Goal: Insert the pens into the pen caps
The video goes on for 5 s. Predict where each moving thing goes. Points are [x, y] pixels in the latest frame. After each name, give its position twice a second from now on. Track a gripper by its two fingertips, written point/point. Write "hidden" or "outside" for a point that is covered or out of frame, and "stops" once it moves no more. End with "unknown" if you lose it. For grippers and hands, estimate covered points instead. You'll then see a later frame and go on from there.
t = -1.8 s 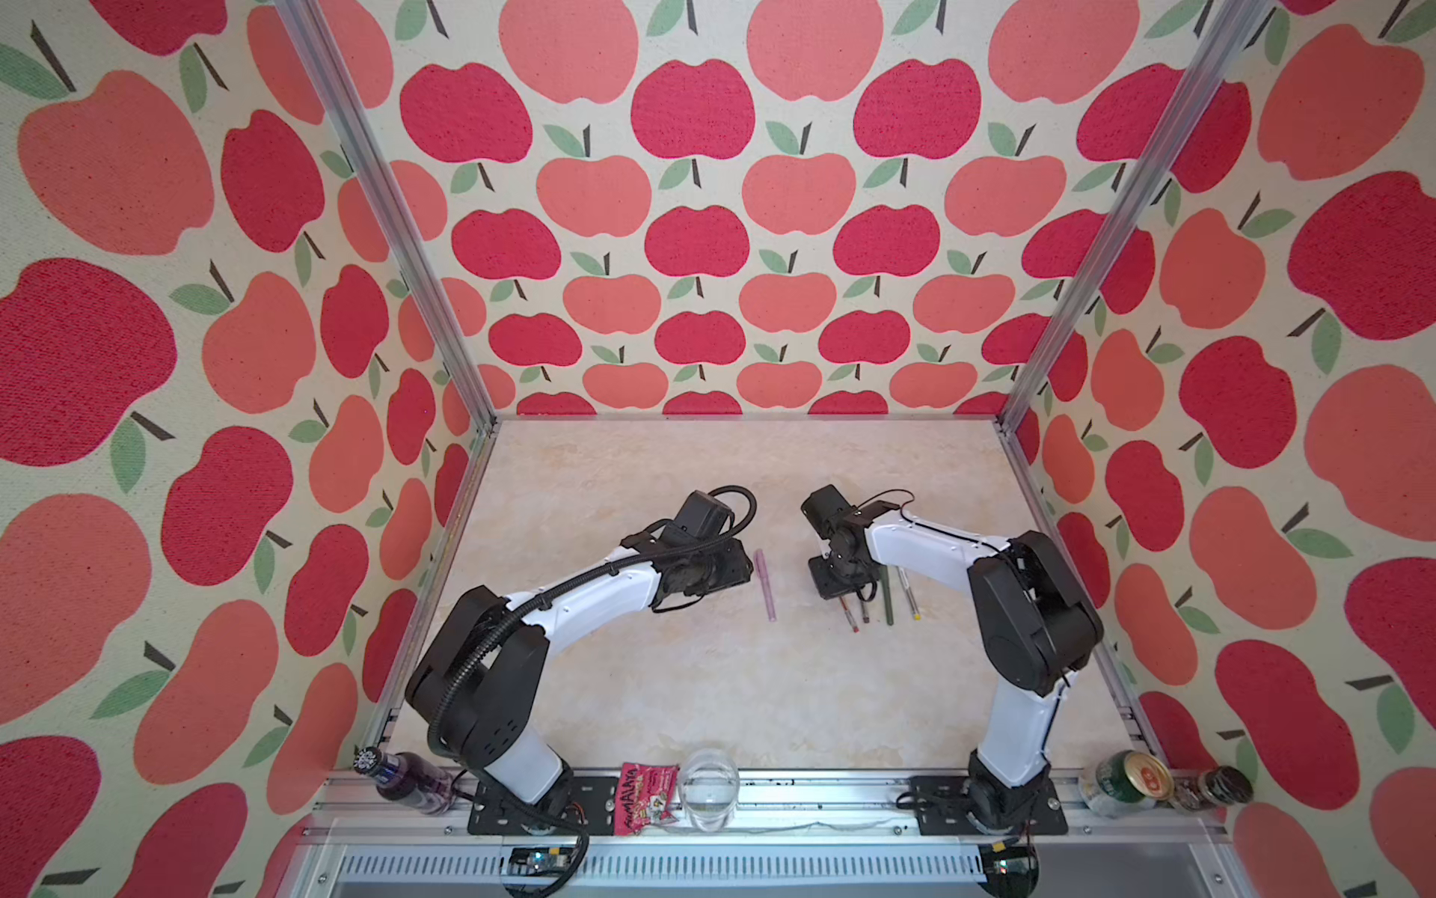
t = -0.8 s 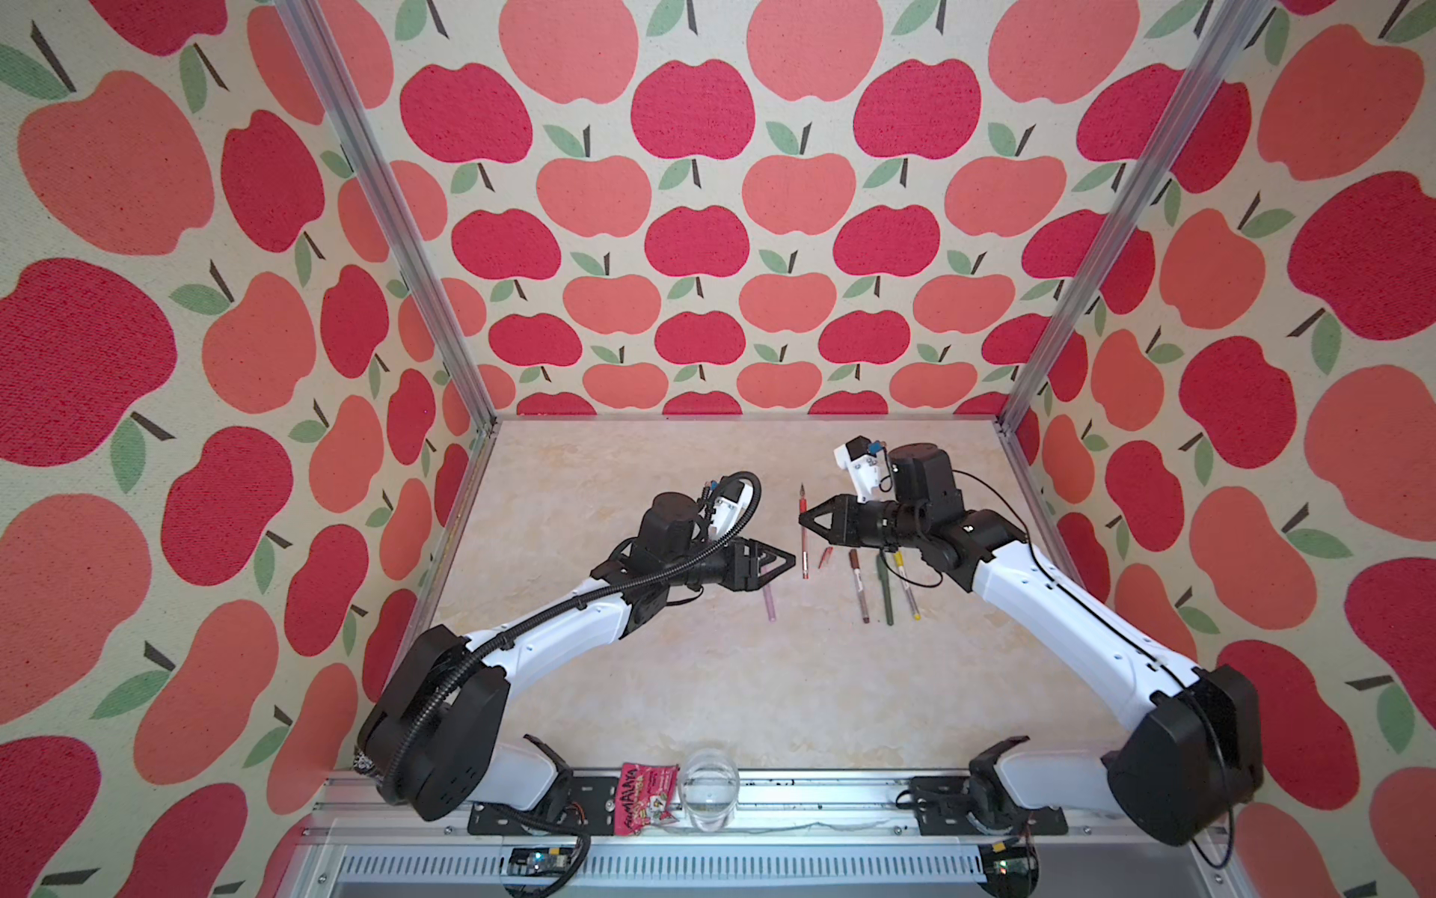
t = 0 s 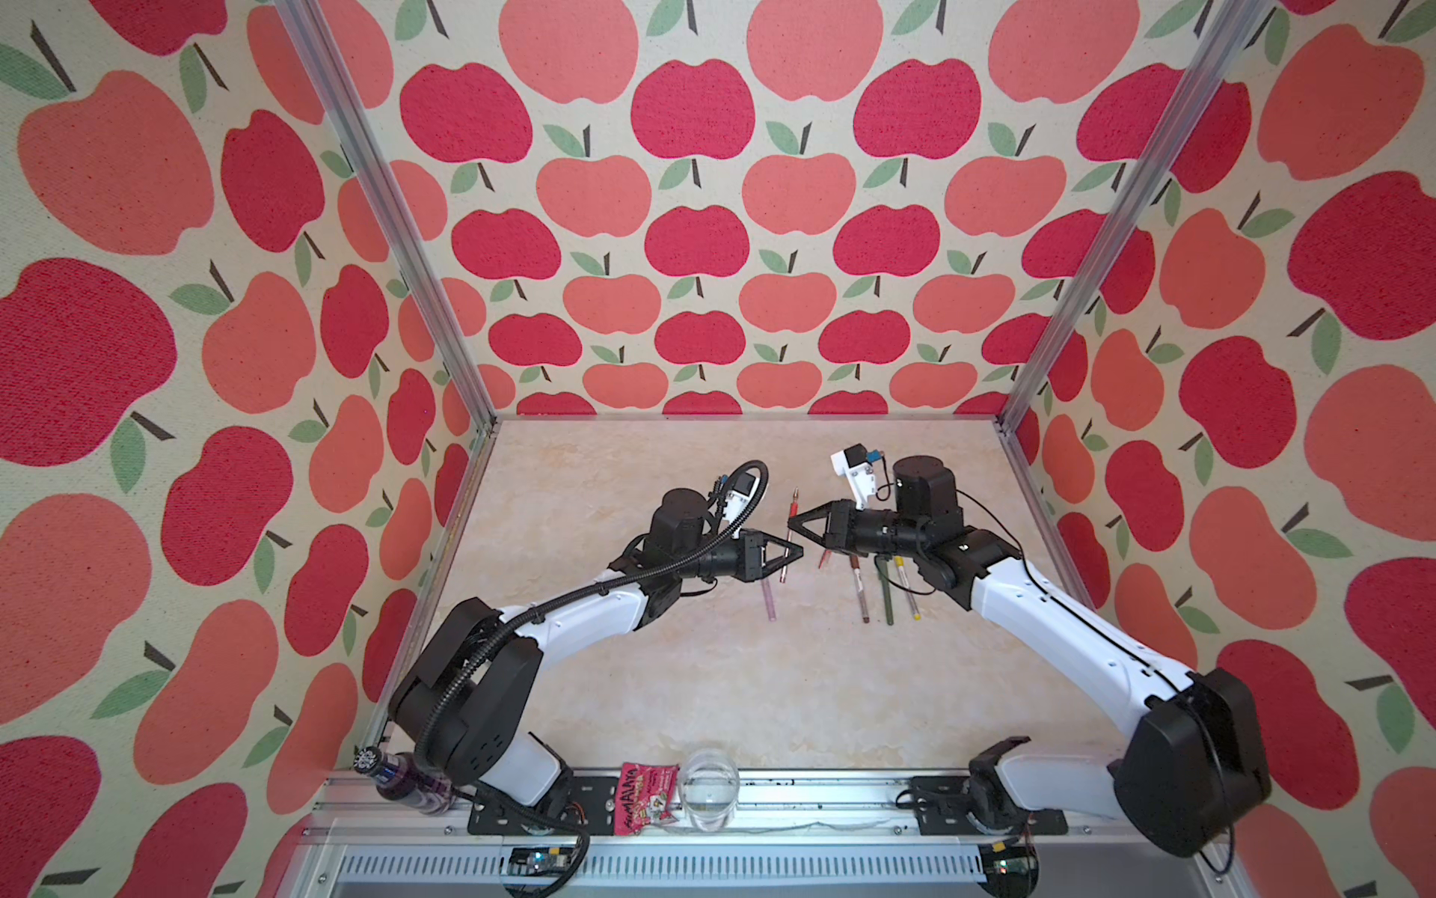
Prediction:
red pen: [790, 539] [762, 541] [764, 566] [765, 570] [765, 568] [767, 568] [767, 568] [767, 568] [769, 571] [772, 572] [782, 571]
red pen cap: [823, 557] [823, 557] [823, 557] [823, 557] [822, 553] [821, 548] [823, 546] [825, 546] [826, 541] [826, 532] [815, 512]
robot's left gripper: [798, 551]/[801, 551] [768, 553]/[771, 553] [769, 583]/[773, 584] [768, 588]/[772, 589] [770, 584]/[773, 585] [772, 585]/[776, 585] [771, 586]/[775, 586] [771, 585]/[775, 586] [772, 586]/[776, 587] [777, 590]/[780, 591] [788, 593]/[792, 593]
robot's right gripper: [789, 522]/[792, 523] [812, 519]/[828, 523] [821, 552]/[836, 553] [823, 560]/[835, 560] [822, 553]/[835, 553] [817, 546]/[835, 546] [816, 540]/[832, 540] [820, 539]/[826, 539] [820, 544]/[826, 544] [824, 520]/[828, 521] [818, 491]/[822, 492]

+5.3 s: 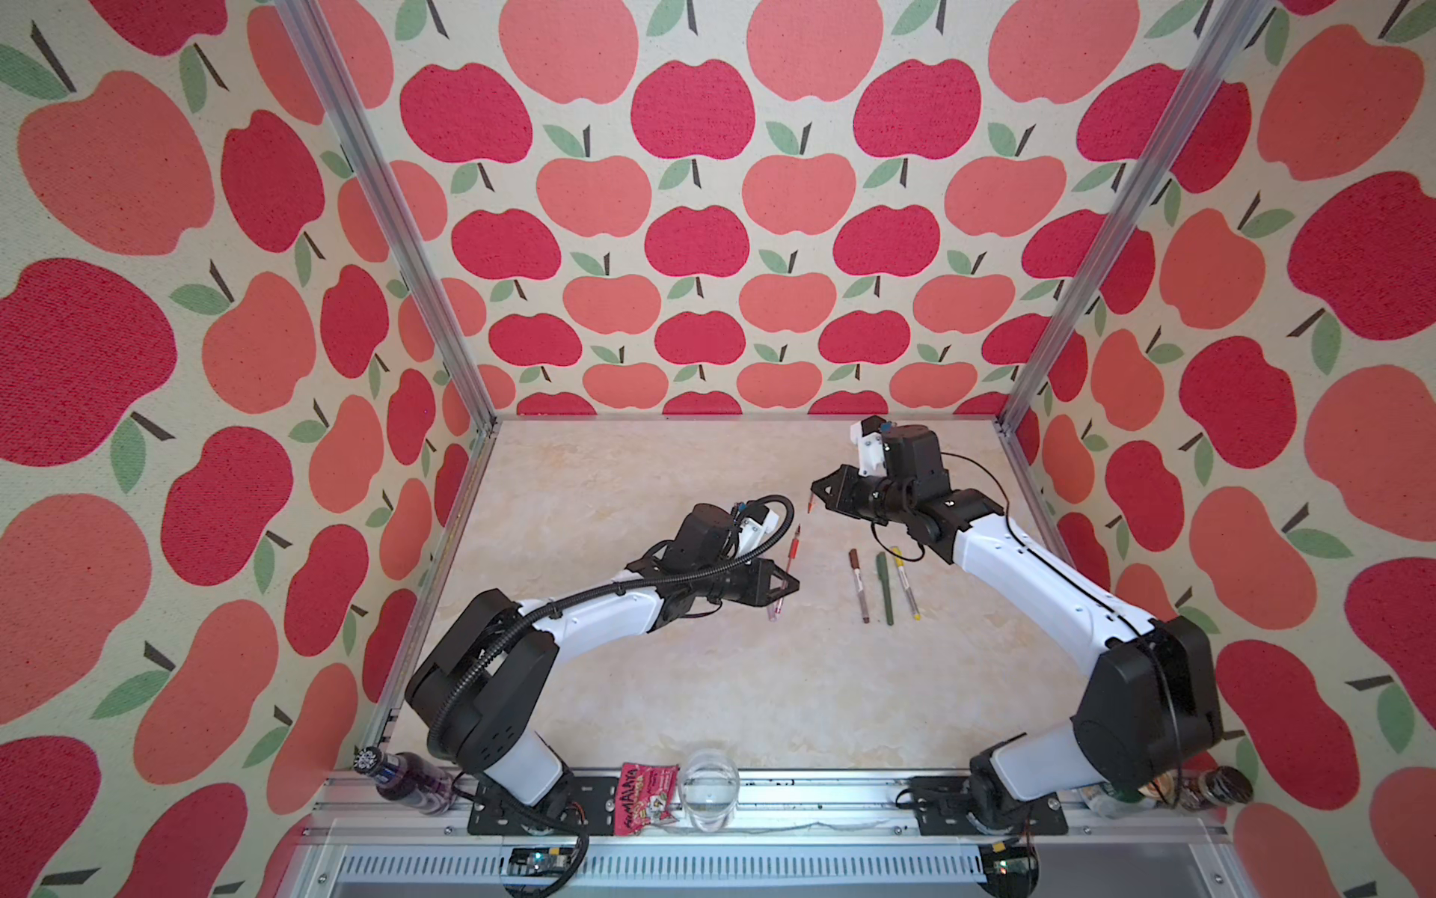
red pen: [788, 570] [792, 563] [790, 561] [790, 556] [788, 555] [787, 554] [785, 552] [777, 548] [763, 540] [729, 549] [704, 557]
robot's left gripper: [794, 586]/[798, 586] [798, 581]/[802, 582] [797, 577]/[800, 578] [797, 572]/[800, 573] [795, 572]/[799, 572] [794, 573]/[798, 573] [791, 569]/[794, 570] [784, 564]/[787, 564] [771, 551]/[774, 552] [724, 543]/[728, 542] [711, 567]/[715, 566]
robot's right gripper: [814, 486]/[817, 487] [802, 487]/[805, 488] [802, 488]/[805, 489] [801, 492]/[804, 494] [803, 491]/[806, 493] [798, 495]/[801, 496] [794, 500]/[798, 502] [790, 508]/[792, 508] [793, 512]/[799, 514] [778, 477]/[800, 478] [750, 509]/[775, 503]

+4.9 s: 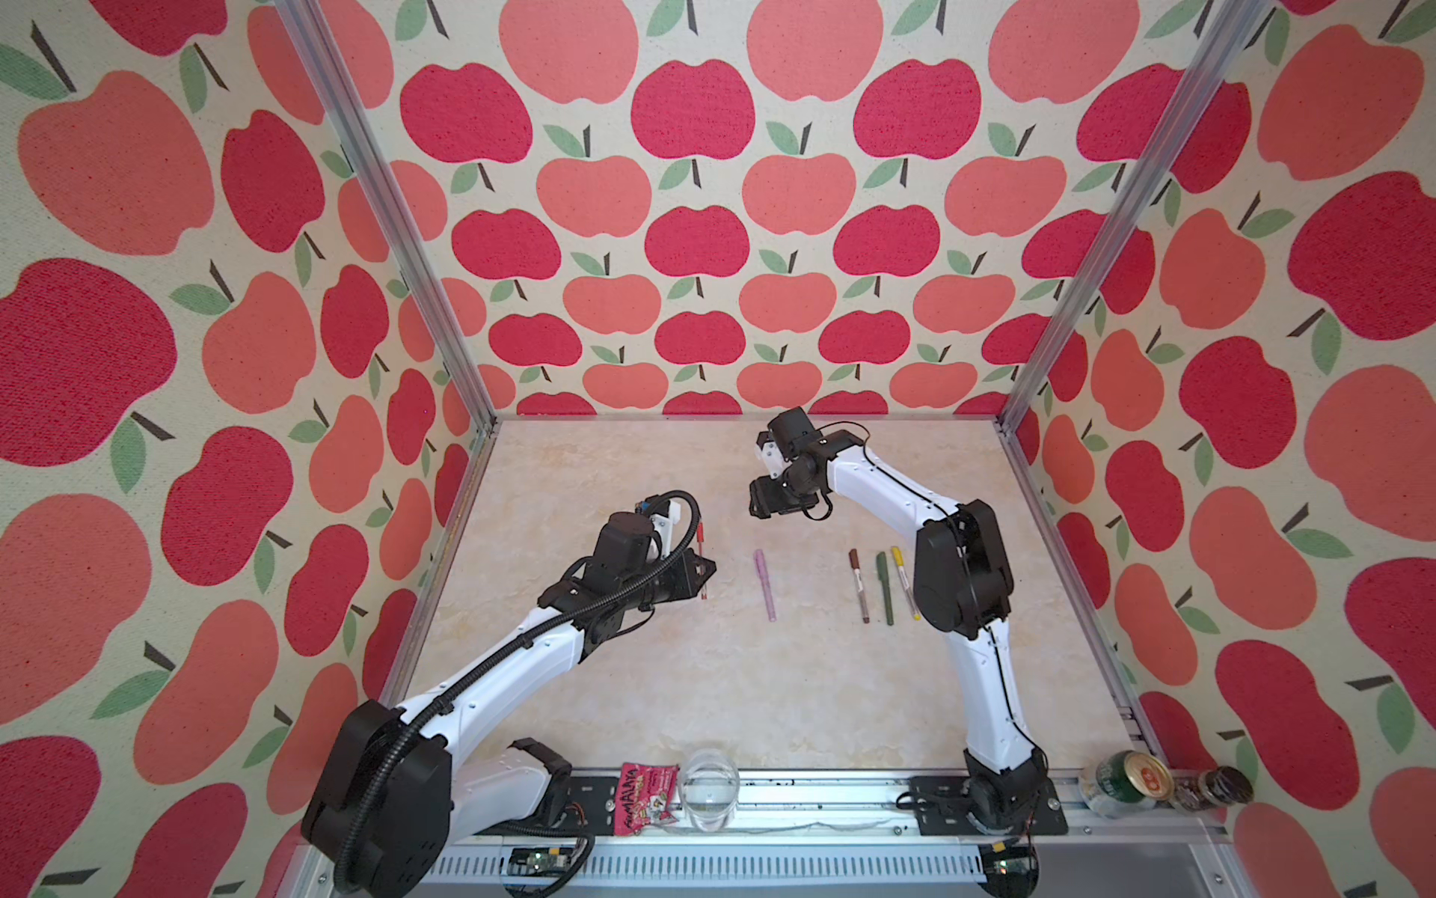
red pen: [702, 557] [707, 556] [707, 554] [712, 555] [728, 562] [757, 565] [770, 555] stops
robot's left gripper: [709, 568]/[713, 567] [715, 571]/[719, 570] [714, 570]/[718, 569] [717, 565]/[720, 564] [734, 575]/[738, 574] [768, 581]/[771, 581] [784, 571]/[787, 571] stops
robot's right gripper: [752, 510]/[780, 505] [752, 512]/[772, 505] [751, 510]/[761, 506] [752, 510]/[757, 509] [773, 504]/[778, 504] [782, 486]/[786, 486] [782, 484]/[785, 484] [779, 484]/[782, 484] stops

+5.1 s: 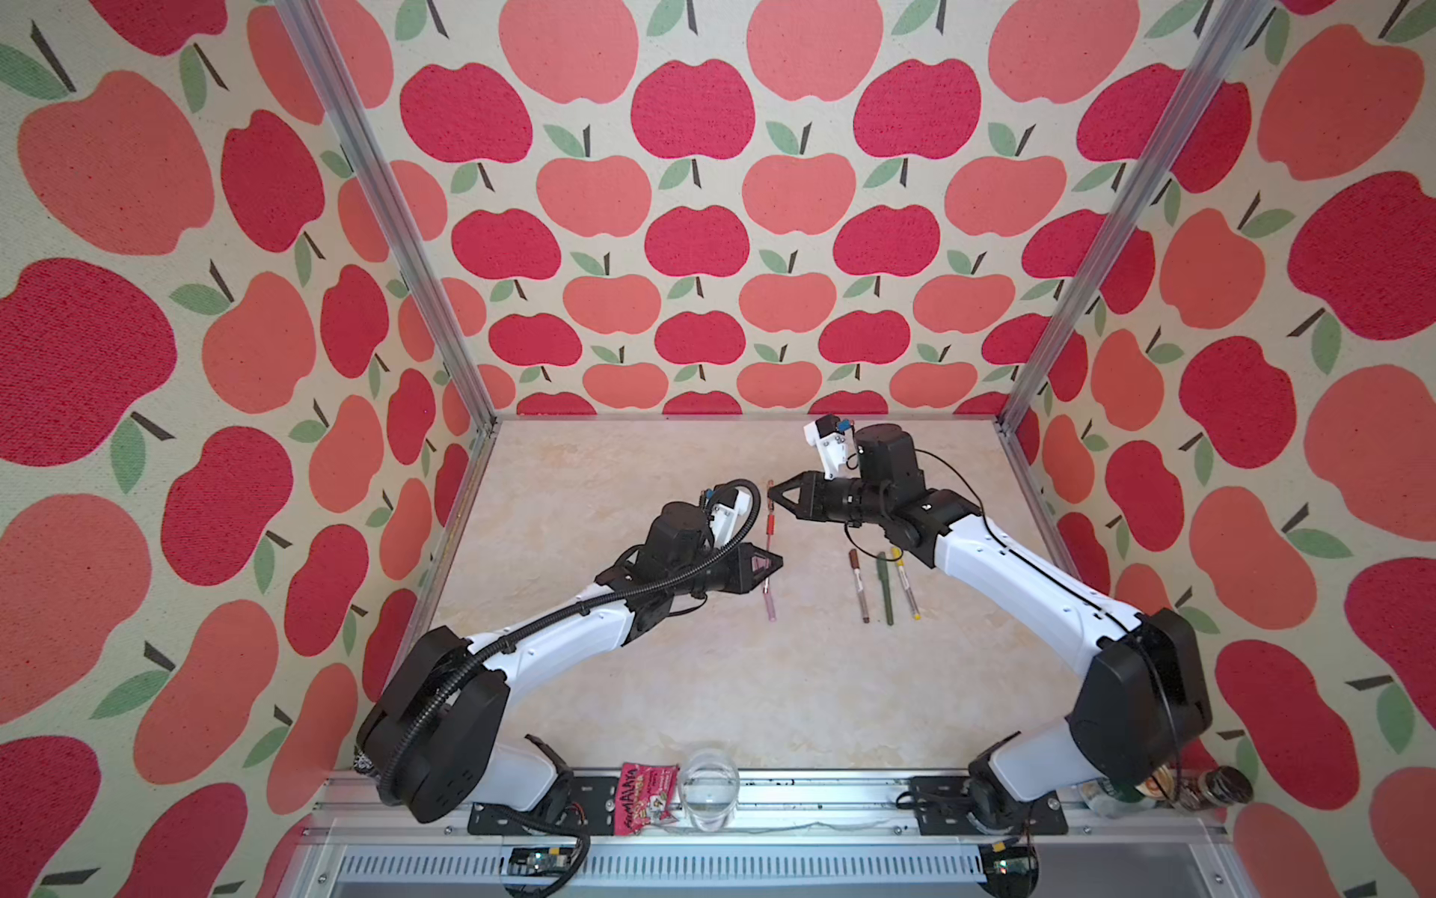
red pen: [767, 543] [763, 539] [756, 534] [745, 550] [747, 552] [747, 548] [745, 537] [749, 521] [754, 509] stops
red pen cap: [770, 498] [766, 499] [761, 496] [757, 522] [758, 528] [758, 523] [758, 510] [763, 493] [768, 480] stops
robot's left gripper: [777, 562]/[781, 562] [771, 556]/[775, 556] [763, 552]/[767, 553] [760, 559]/[764, 561] [759, 559]/[763, 562] [756, 555]/[760, 558] [756, 541]/[761, 545] [754, 529]/[758, 532] [761, 517]/[765, 519] stops
robot's right gripper: [770, 493]/[773, 493] [764, 497]/[768, 497] [765, 493]/[784, 494] [767, 483]/[788, 485] [764, 496]/[774, 497] [763, 496]/[768, 496] [760, 483]/[764, 484] [759, 474]/[763, 475] [765, 464]/[769, 464] stops

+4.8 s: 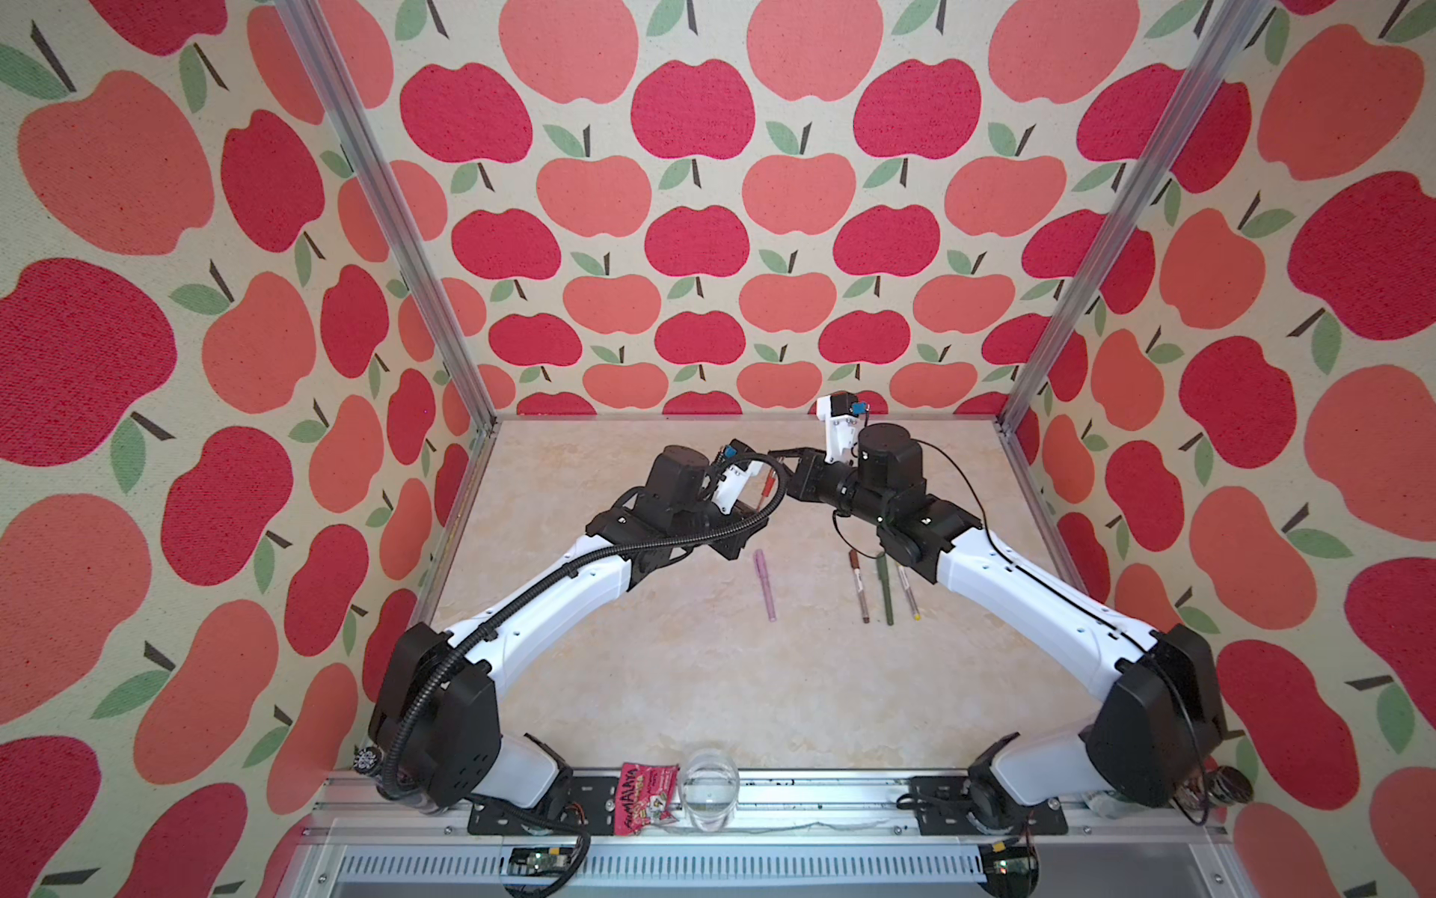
red pen: [758, 505] [756, 515] [768, 536] [804, 572] [811, 596] stops
red pen cap: [772, 476] [768, 480] [775, 506] [808, 530] hidden hidden [808, 572] stops
robot's left gripper: [761, 514]/[765, 517] [765, 523]/[770, 525] [773, 547]/[777, 548] [812, 589]/[817, 589] [813, 611]/[818, 611] [812, 609]/[825, 609] [799, 552]/[836, 559] [521, 519]/[585, 505] [512, 561]/[567, 544] [535, 552]/[588, 546] [533, 542]/[586, 537]
robot's right gripper: [766, 461]/[770, 462] [766, 475]/[775, 477] [827, 480]/[847, 483] [893, 506]/[917, 512] [907, 512]/[933, 517] [914, 514]/[939, 519] [918, 515]/[946, 520] [947, 534]/[979, 540] [938, 551]/[973, 553] [928, 537]/[972, 538] [920, 531]/[974, 531]

